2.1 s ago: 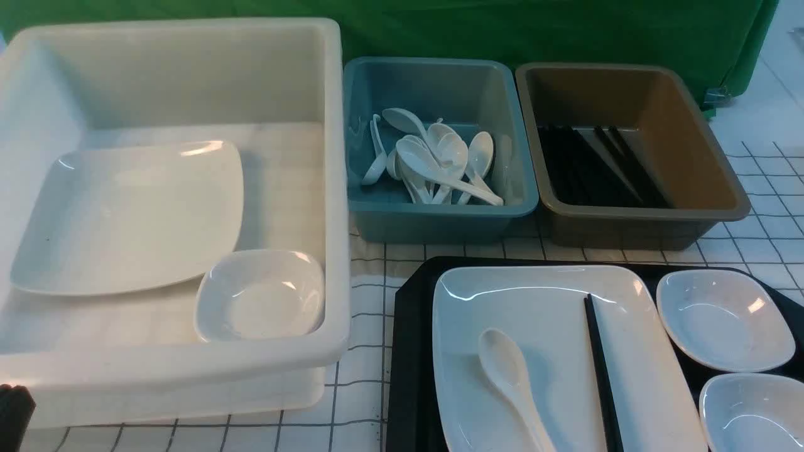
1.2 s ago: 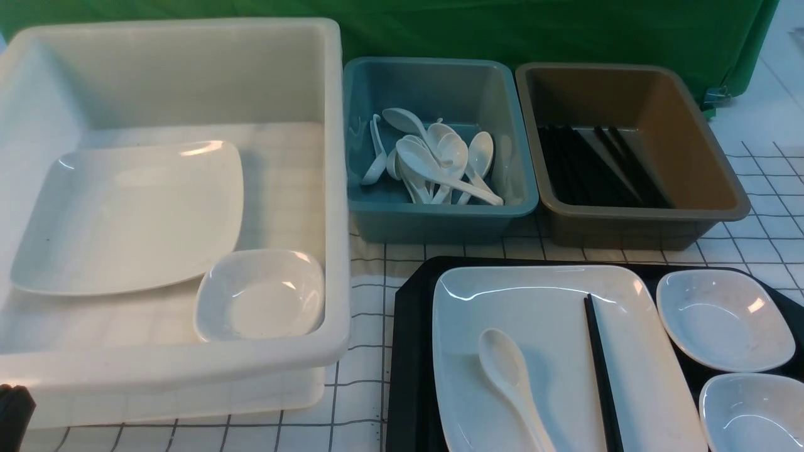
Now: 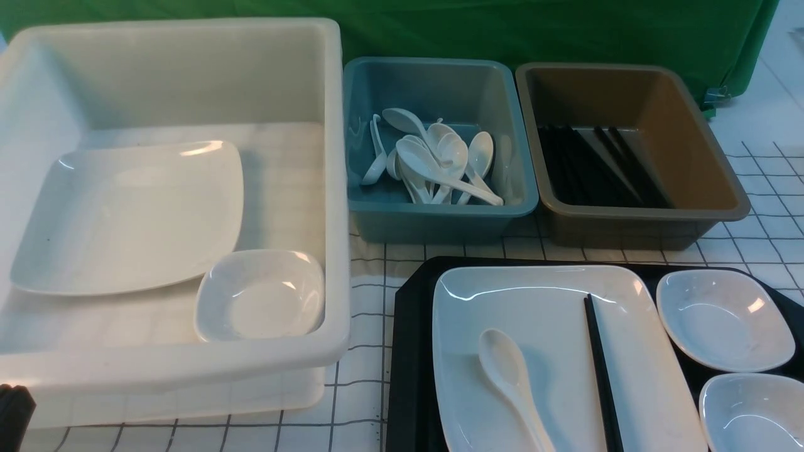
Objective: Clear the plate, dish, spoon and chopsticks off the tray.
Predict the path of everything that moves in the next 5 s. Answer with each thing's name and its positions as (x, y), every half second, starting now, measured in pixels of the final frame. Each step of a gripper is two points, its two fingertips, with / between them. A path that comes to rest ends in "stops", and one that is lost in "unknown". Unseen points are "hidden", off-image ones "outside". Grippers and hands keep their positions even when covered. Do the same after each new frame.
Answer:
black chopsticks: (604, 382) (604, 382) (604, 382) (604, 382) (604, 382) (601, 385) (632, 314) (642, 164) (618, 121) (605, 164) (605, 166)
robot's right gripper: outside outside (777, 322)/(779, 322) (638, 442)/(672, 434) (603, 430)/(641, 421) (598, 421)/(619, 417) (629, 399)/(643, 395) (654, 93)/(667, 94) (596, 138)/(616, 138) (674, 143)/(675, 143) outside

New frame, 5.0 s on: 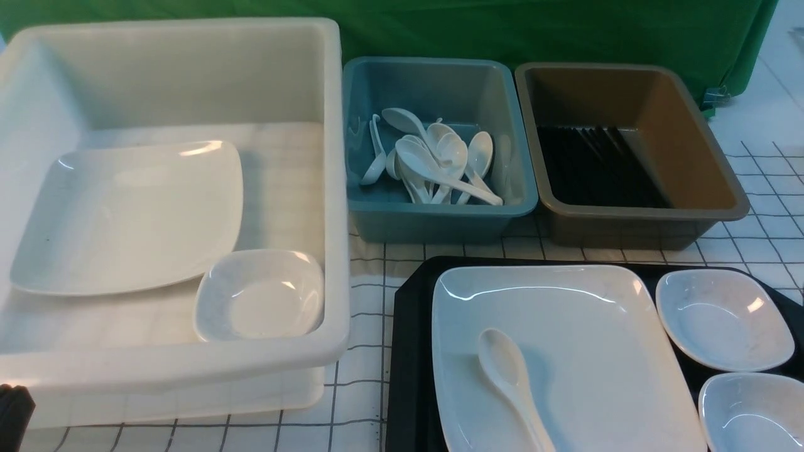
white soup spoon: (516, 392) (516, 392) (516, 392) (516, 392) (516, 392) (516, 392) (516, 392) (516, 392) (516, 392) (507, 276) (467, 102)
robot's left gripper: (15, 398)/(20, 398) (27, 378)/(29, 377) outside (38, 312)/(42, 309) (239, 270)/(242, 269) outside (532, 440)/(573, 442) (518, 444)/(562, 447) (530, 441)/(560, 443) (548, 365)/(559, 366) (449, 109)/(459, 108)

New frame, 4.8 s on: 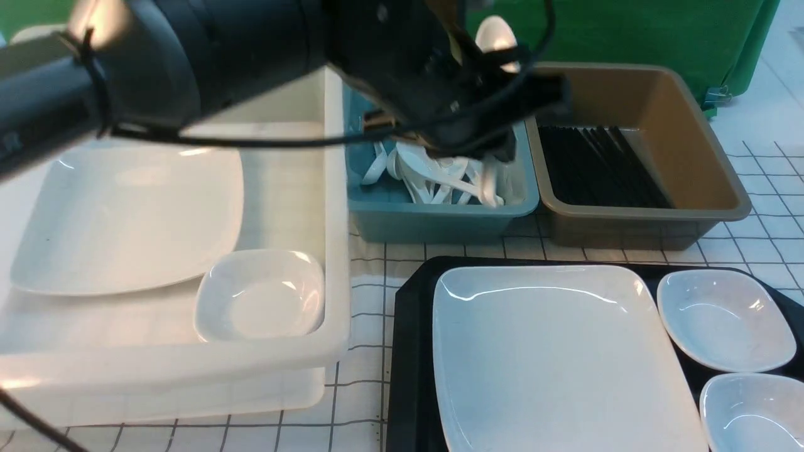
white soup spoon: (492, 103) (430, 100) (451, 143) (460, 159) (460, 159) (460, 159) (460, 159) (460, 159) (460, 159) (460, 159) hidden
small white dish: (766, 424) (766, 424) (766, 424) (766, 424) (766, 424) (766, 424) (766, 424) hidden hidden (572, 183) (330, 221)
robot's left gripper: (503, 161)/(514, 160) (429, 126)/(437, 125) (418, 137)/(458, 135) outside (408, 151)/(410, 152) (333, 225)/(335, 226) (297, 332)/(298, 332) (289, 335)/(290, 336) (290, 312)/(292, 313) (86, 242)/(88, 242) outside
robot's right gripper: outside outside outside outside outside outside outside outside outside (576, 230)/(579, 226) (254, 238)/(255, 232)

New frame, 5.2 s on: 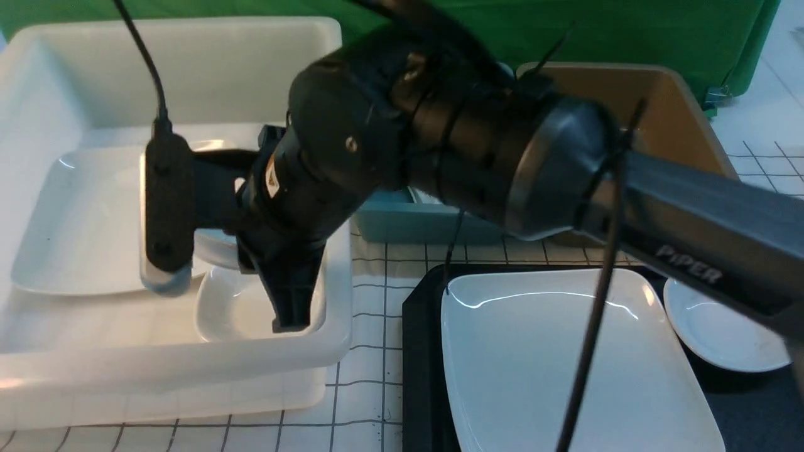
small white dish: (249, 234) (255, 281) (256, 291) stops
small white dish: (732, 319) (732, 319) (732, 319) (732, 319) (732, 319) (732, 319) (732, 319) (732, 319) (736, 311) (746, 294) (628, 162)
robot's left gripper: outside (5, 175)/(7, 174) (2, 172)/(4, 171) (2, 172)/(4, 171) (12, 173)/(14, 172) (118, 210)/(120, 210) (120, 213)/(122, 213) (120, 214)/(122, 214) (120, 216)/(122, 216) (119, 219)/(121, 219) (97, 190)/(99, 189)
robot's right gripper: (250, 265)/(249, 259) (268, 271)/(267, 264) (265, 305)/(257, 279) (279, 280)/(272, 237) (481, 41)/(481, 41) (763, 281)/(766, 278) (701, 383)/(717, 347) (722, 373)/(728, 334) (745, 381)/(751, 350) (747, 349)/(748, 344) (650, 223)/(652, 218)

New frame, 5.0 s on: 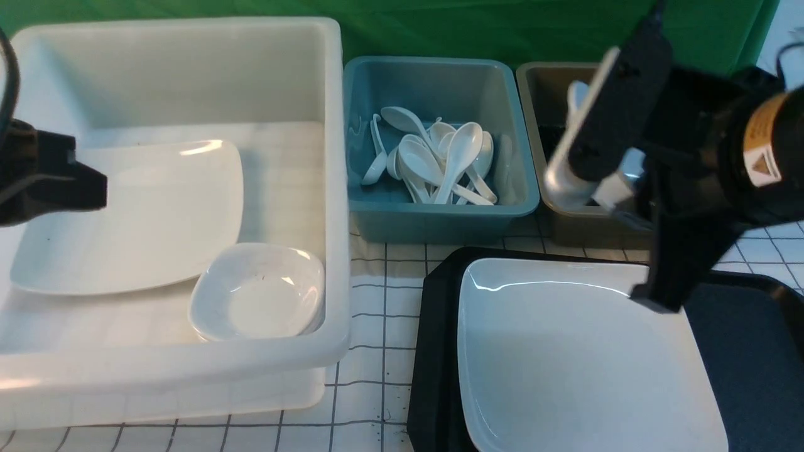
small white dish: (621, 153) (310, 194) (259, 259) (251, 274) (249, 274) (255, 286) stops
robot's left gripper: (93, 188)/(95, 187) outside outside outside outside outside outside (49, 172)/(51, 171) (279, 251)/(281, 250) (474, 407)/(500, 410) outside
robot's right gripper: (629, 216)/(631, 211) (303, 230)/(305, 225) (247, 278)/(248, 274) (233, 287)/(238, 259) (241, 285)/(246, 255) (252, 277)/(259, 229) (305, 182)/(308, 169) outside outside outside outside

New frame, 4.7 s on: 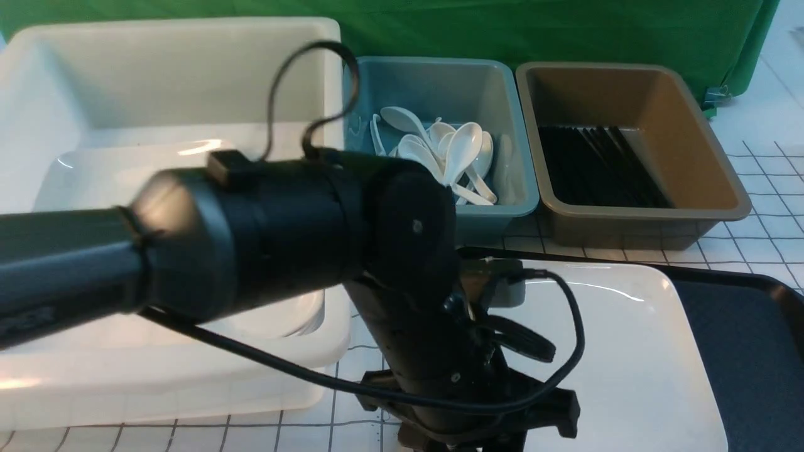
large white square plate: (587, 365) (587, 365) (614, 353) (637, 355) (637, 355) (650, 357) (664, 358) (675, 353) (681, 340) (677, 310) (564, 151)
robot's left gripper: outside outside (507, 439)/(554, 434) (498, 385)/(538, 382) (506, 408)/(550, 400) (527, 399)/(566, 389) (553, 393)/(557, 391) (570, 373)/(572, 372) (575, 335)/(579, 334) (567, 279)/(571, 278) (456, 112)/(460, 109)

